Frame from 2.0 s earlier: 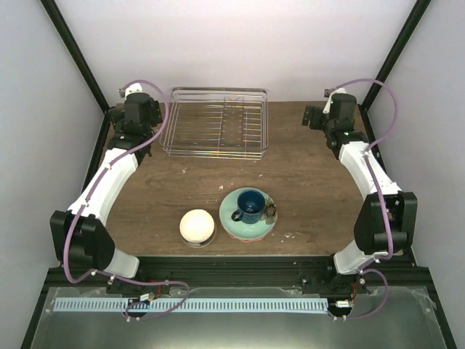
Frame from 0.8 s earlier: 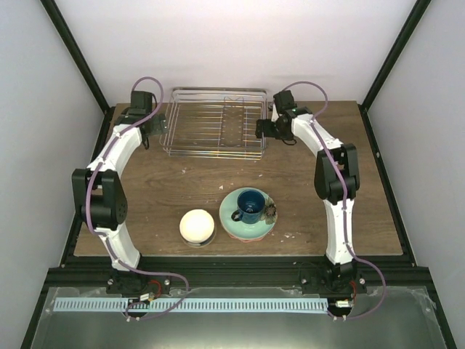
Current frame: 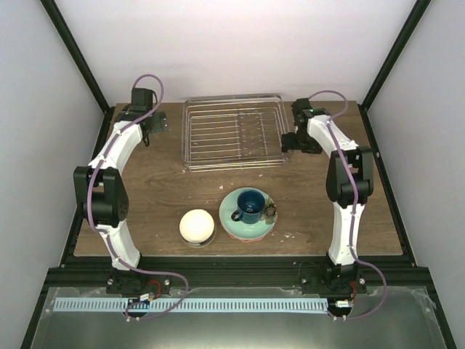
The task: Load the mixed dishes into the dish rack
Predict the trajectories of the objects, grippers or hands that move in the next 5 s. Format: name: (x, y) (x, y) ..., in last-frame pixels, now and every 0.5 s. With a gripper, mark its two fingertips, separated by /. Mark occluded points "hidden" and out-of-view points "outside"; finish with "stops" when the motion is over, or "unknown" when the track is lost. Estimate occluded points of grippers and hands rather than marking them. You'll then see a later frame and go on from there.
wire dish rack: (235, 132) (261, 145) (268, 149) stops
robot's left gripper: (134, 127)/(160, 123) (138, 124)/(164, 120) (143, 123)/(168, 119) (151, 125)/(176, 123) (162, 115)/(188, 114) (182, 119)/(210, 122) (200, 143)/(226, 151) (228, 173)/(248, 189) (231, 184)/(246, 198) (238, 192)/(248, 202) (242, 198)/(245, 200)
robot's right gripper: (288, 151)/(313, 152) (318, 165)/(345, 169) (323, 180)/(350, 185) (323, 174)/(351, 179) (311, 129)/(339, 134) (296, 123)/(321, 126) (292, 120)/(316, 123) (295, 122)/(320, 124) (295, 123)/(319, 127) (298, 126)/(322, 130) (298, 126)/(323, 130)

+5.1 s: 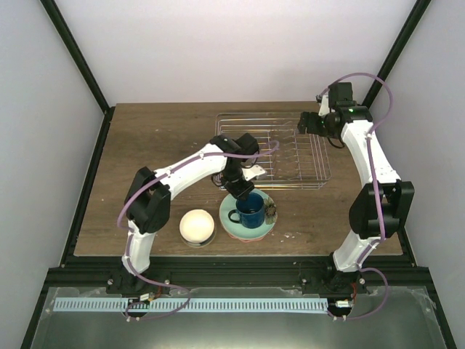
dark blue mug: (250, 210) (248, 192) (240, 133) (246, 105) (250, 110) (251, 112) (249, 111) (248, 103) (246, 99) (239, 123) (236, 128)
robot's left gripper: (243, 199)/(244, 200) (244, 189)/(245, 190) (227, 128)/(228, 128) (236, 104)/(236, 104) (239, 110)/(239, 110) (241, 115)/(241, 114) (240, 114)/(241, 114) (228, 127)/(237, 122) (180, 111)/(203, 108) (165, 123)/(191, 122) (165, 125)/(191, 124)
robot's right gripper: (298, 126)/(323, 130) (294, 128)/(317, 131) (280, 131)/(295, 133) (267, 136)/(269, 137) (256, 135)/(253, 137) (253, 130)/(252, 131) (252, 128)/(251, 128) (252, 127)/(251, 127) (252, 103)/(254, 103) (247, 139)/(249, 139) (247, 141)/(250, 140)

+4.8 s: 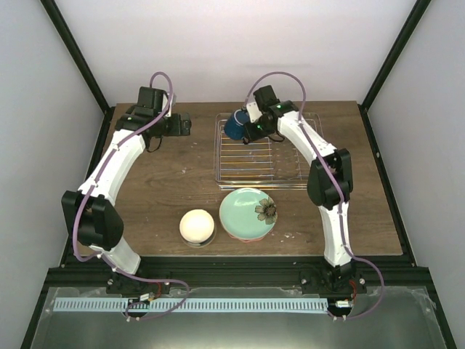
dark blue mug: (236, 126) (236, 133) (231, 137) stops
robot's left gripper: (164, 124)/(191, 124) (167, 127)/(193, 127) (168, 129)/(193, 128) (169, 128)/(194, 128) (192, 140)/(216, 148) (201, 179)/(220, 185) (213, 203)/(231, 210) (217, 199)/(235, 207) (221, 204)/(235, 210) (224, 208)/(229, 210) (224, 207)/(227, 208)
robot's right gripper: (246, 136)/(249, 135) (246, 143)/(249, 142) (241, 146)/(244, 144) (237, 143)/(249, 137) (248, 141)/(268, 131) (285, 126)/(307, 127) (281, 131)/(303, 133) (284, 135)/(307, 136) (285, 137)/(307, 138) (285, 140)/(307, 141) (285, 142)/(308, 143)

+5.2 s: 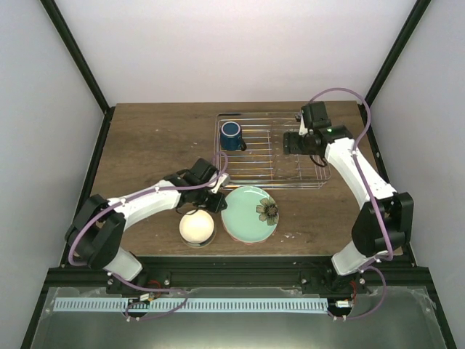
mint green flower plate: (249, 214) (248, 216) (246, 219) (248, 219) (249, 218) (249, 217) (250, 218) (247, 217) (245, 213) (243, 200) (242, 170)
robot's left gripper: (224, 206)/(227, 207) (225, 203)/(227, 203) (224, 202)/(226, 203) (230, 200)/(230, 200) (229, 199)/(230, 199) (231, 197)/(232, 197) (233, 195)/(234, 195) (233, 193)/(233, 193) (233, 182)/(239, 187) (226, 163)/(238, 174) (200, 128)/(221, 140)
robot's right gripper: (285, 145)/(307, 146) (280, 161)/(302, 162) (276, 179)/(290, 179) (270, 198)/(284, 198) (267, 207)/(280, 208) (265, 207)/(277, 207) (259, 206)/(268, 205) (257, 210)/(260, 209) (257, 204)/(258, 204) (257, 200)/(258, 200) (255, 161)/(257, 160)

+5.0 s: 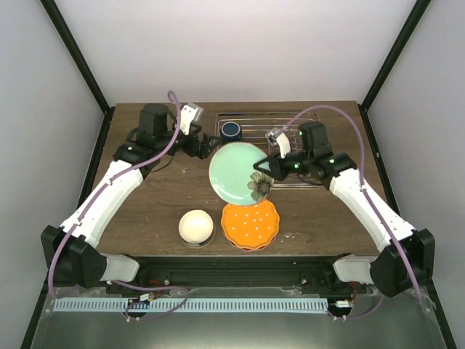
mint green flower plate: (241, 174) (269, 132) (284, 119) (285, 122) (284, 127) stops
robot's left gripper: (202, 128)/(223, 140) (198, 130)/(219, 140) (192, 124)/(212, 132) (187, 123)/(208, 130) (186, 122)/(206, 128) (187, 123)/(207, 128) (189, 124)/(209, 129) (200, 135)/(219, 142) (213, 174)/(230, 185) (216, 199)/(232, 215) (223, 203)/(234, 213)
robot's right gripper: (255, 166)/(256, 165) (278, 127)/(281, 124) (297, 111)/(299, 107) (288, 114)/(289, 111) (286, 121)/(286, 117) (289, 126)/(292, 112) (288, 142)/(294, 118) (275, 149)/(288, 122) (269, 103)/(294, 93) (277, 109)/(304, 107) (284, 114)/(312, 112)

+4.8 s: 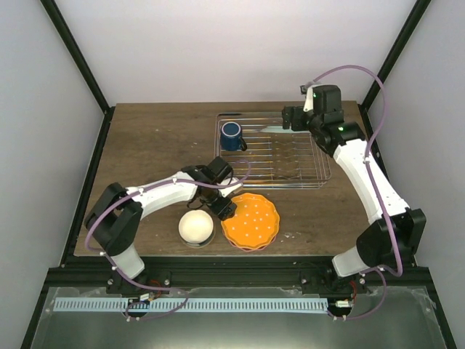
orange polka-dot plate: (250, 220) (251, 221) (250, 221) (245, 224) (243, 212) (243, 200) (244, 193) (244, 185) (245, 178) (250, 142) (275, 132)
robot's left gripper: (219, 202)/(233, 216) (231, 204)/(233, 205) (234, 202)/(235, 202) (230, 202)/(231, 203) (226, 189)/(227, 190) (226, 178)/(227, 179) (226, 172)/(227, 173) (226, 163)/(226, 164) (219, 146)/(236, 161) (198, 117)/(219, 129) (197, 126)/(218, 136)
robot's right gripper: (283, 112)/(310, 111) (284, 115)/(313, 112) (284, 116)/(312, 113) (273, 141)/(297, 136) (262, 153)/(281, 148) (258, 170)/(273, 165) (256, 177)/(267, 172) (256, 177)/(258, 176) (257, 171)/(259, 170) (261, 136)/(264, 133) (288, 129)/(291, 123)

